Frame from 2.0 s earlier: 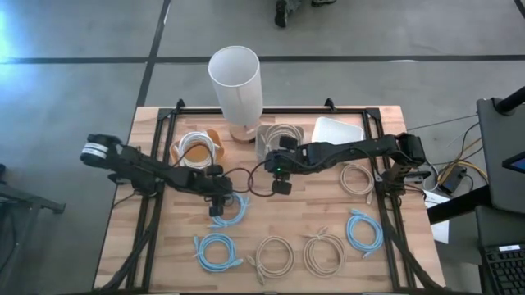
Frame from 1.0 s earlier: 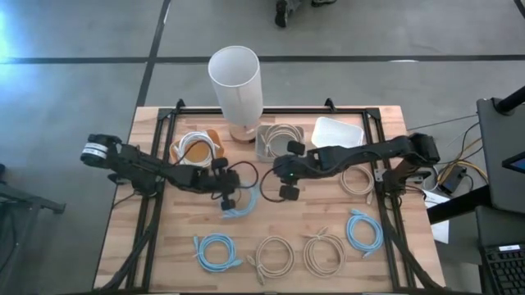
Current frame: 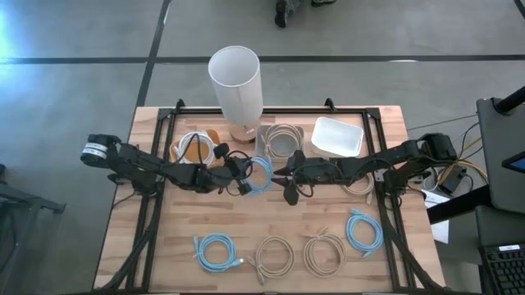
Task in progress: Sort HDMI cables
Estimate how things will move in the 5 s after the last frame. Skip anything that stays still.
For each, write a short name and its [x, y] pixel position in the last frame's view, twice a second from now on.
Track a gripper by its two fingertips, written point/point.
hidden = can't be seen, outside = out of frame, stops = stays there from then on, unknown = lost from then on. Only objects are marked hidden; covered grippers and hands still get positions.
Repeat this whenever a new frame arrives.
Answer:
blue coiled cable: [257, 175] [259, 173] [261, 171] [262, 169] [273, 168] [289, 160] [307, 147] [324, 135] [331, 133] stops
robot's right gripper: [271, 179]/[273, 174] [269, 178]/[271, 172] [269, 177]/[271, 172] [270, 174]/[271, 172] [275, 173]/[275, 171] [306, 165]/[307, 163] [338, 138]/[339, 136] [336, 136]/[337, 134] [332, 142]/[332, 140] [333, 142]/[334, 139] [335, 139]/[336, 133]

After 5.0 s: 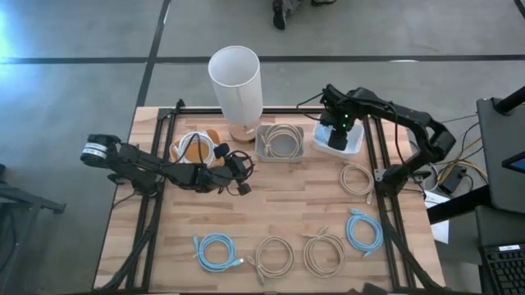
beige coiled cable: [357, 180] [357, 180] [357, 180] [357, 180] [357, 180] [352, 179] [347, 177] [341, 175] [328, 163] [301, 136] [285, 132]
robot's right gripper: [335, 139]/[336, 133] [332, 142]/[334, 138] [329, 172]/[331, 167] [342, 191]/[347, 187] [340, 188]/[344, 185] [339, 184]/[344, 181] [337, 188]/[343, 185] [336, 189]/[338, 187] [315, 183]/[316, 182] [293, 151]/[294, 149] [271, 144]/[273, 143]

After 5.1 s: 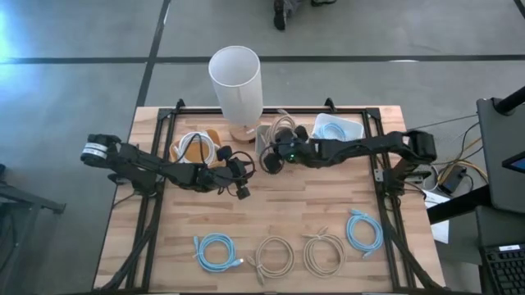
beige coiled cable: [325, 254] [325, 254] [325, 254] [325, 254] [325, 254] [325, 254] [325, 254] [325, 254] [326, 254] [324, 250] [315, 229]
robot's right gripper: [271, 143]/[273, 142] [272, 143]/[274, 142] [272, 144]/[275, 143] [268, 149]/[274, 145] [270, 177]/[274, 171] [282, 207]/[283, 199] [315, 234]/[318, 226] [329, 242]/[334, 236] [328, 244]/[333, 238] [330, 240]/[332, 237] [316, 235]/[316, 235]

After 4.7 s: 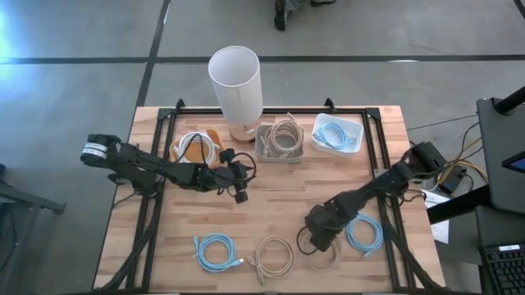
beige coiled cable: [322, 247] [310, 217] [285, 170] [283, 155] [281, 140] stops
robot's right gripper: [328, 238]/[328, 238] [311, 218]/[311, 218] [295, 158]/[295, 158] [292, 132]/[292, 132] [292, 131]/[292, 131] [293, 133]/[293, 132] [291, 133]/[293, 132] [286, 130]/[291, 127] [279, 148]/[280, 147] [275, 151]/[275, 151] [274, 151]/[274, 151]

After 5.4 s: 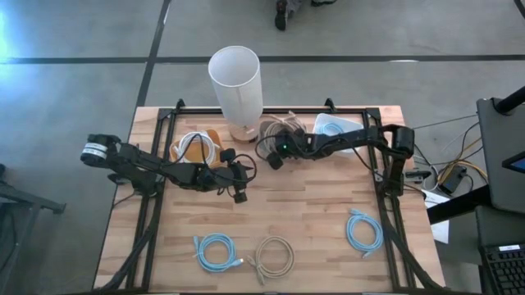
robot's left gripper: [253, 168]/[255, 176] [253, 168]/[255, 176] [253, 169]/[255, 176] [253, 171]/[255, 178] [254, 171]/[256, 178] [255, 172]/[257, 179] [254, 172]/[256, 180] [255, 174]/[256, 182] [246, 206]/[243, 214] [229, 218]/[227, 225] [229, 217]/[227, 224]
robot's right gripper: [277, 147]/[277, 147] [270, 146]/[270, 146] [277, 154]/[277, 154] [290, 187]/[290, 187] [285, 199]/[285, 199] [270, 208]/[270, 208] [271, 213]/[271, 213] [276, 210]/[276, 210] [299, 201]/[299, 201] [299, 202]/[299, 202] [297, 206]/[297, 206]

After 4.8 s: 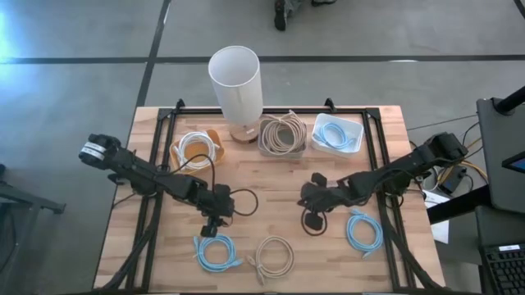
robot's left gripper: [229, 217]/[227, 224] [229, 217]/[227, 224] [229, 217]/[227, 224] [229, 217]/[227, 224] [229, 217]/[227, 224] [233, 212]/[228, 218] [243, 214]/[240, 222] [224, 231]/[221, 238] [224, 229]/[222, 236] [222, 231]/[220, 239] [221, 232]/[219, 239]
robot's right gripper: [298, 204]/[298, 204] [294, 206]/[294, 206] [285, 206]/[285, 206] [285, 208]/[286, 203] stops

